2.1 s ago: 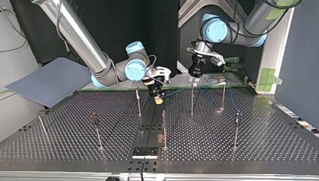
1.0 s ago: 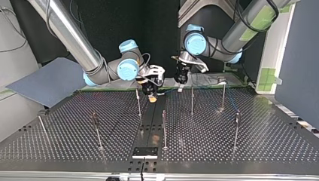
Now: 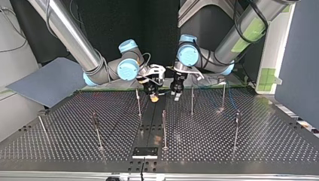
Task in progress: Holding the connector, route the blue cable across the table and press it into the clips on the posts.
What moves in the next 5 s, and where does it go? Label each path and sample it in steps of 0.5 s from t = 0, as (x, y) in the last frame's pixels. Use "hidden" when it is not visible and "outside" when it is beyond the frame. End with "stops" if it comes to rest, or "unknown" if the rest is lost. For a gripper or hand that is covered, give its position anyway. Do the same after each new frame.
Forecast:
blue cable with connector: (209, 94) (209, 93) (208, 93) (206, 94) (205, 94) (203, 96) (202, 97) (200, 98) (197, 99) (195, 99) (192, 99)
robot's left gripper: (175, 97) (175, 95) (176, 94) (176, 98) (178, 103) (183, 111) (179, 115) (180, 124) (180, 130) (181, 127) (179, 118)
robot's right gripper: (155, 96) (156, 95) (156, 96) (154, 100) (149, 108) (144, 113) (142, 114) (139, 116) (131, 119) (127, 120) (122, 122)

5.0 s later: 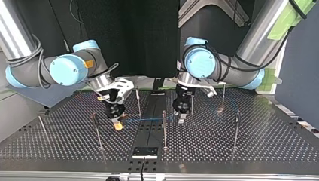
blue cable with connector: (192, 99) (190, 99) (189, 100) (188, 100) (188, 100) (187, 100) (187, 100) (187, 100) (186, 99) (186, 98) (185, 95)
robot's left gripper: (179, 118) (175, 108) (163, 105) (138, 102) (135, 112) (137, 125) (145, 130) (145, 127) (143, 113) (148, 104) (148, 95)
robot's right gripper: (122, 122) (117, 124) (113, 125) (110, 126) (110, 126) (109, 126) (109, 126) (110, 126) (117, 116) (120, 104) (121, 92)

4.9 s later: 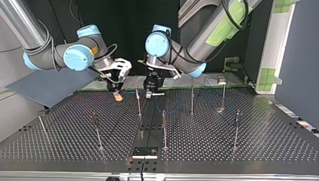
blue cable with connector: (185, 95) (183, 94) (183, 94) (182, 94) (181, 94) (180, 95) (178, 95) (177, 95) stops
robot's left gripper: (148, 97) (151, 83) (149, 81) (146, 88) (151, 93) (153, 102) (153, 100) (150, 94) (139, 83) (123, 80) (125, 83)
robot's right gripper: (121, 94) (122, 86) (121, 84) (117, 85) (113, 87) (110, 91) (105, 93) (102, 93) (99, 92) stops

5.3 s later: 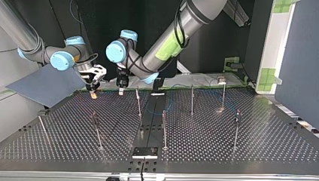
blue cable with connector: (174, 95) (174, 95) (174, 95) (173, 96) (170, 98) (167, 100) (166, 102) (164, 103) stops
robot's left gripper: (122, 91) (123, 94) (123, 94) (124, 94) (117, 98) (111, 101) (109, 111) (111, 116) (117, 127) (114, 123) (112, 116)
robot's right gripper: (97, 93) (97, 93) (97, 93) (95, 99) (85, 107) (74, 114) (73, 116) (70, 118) (70, 119) stops

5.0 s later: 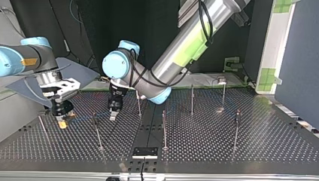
robot's left gripper: (112, 116) (108, 105) (107, 103) (120, 103) (132, 88) (140, 76) (147, 67) (154, 58) (161, 49) stops

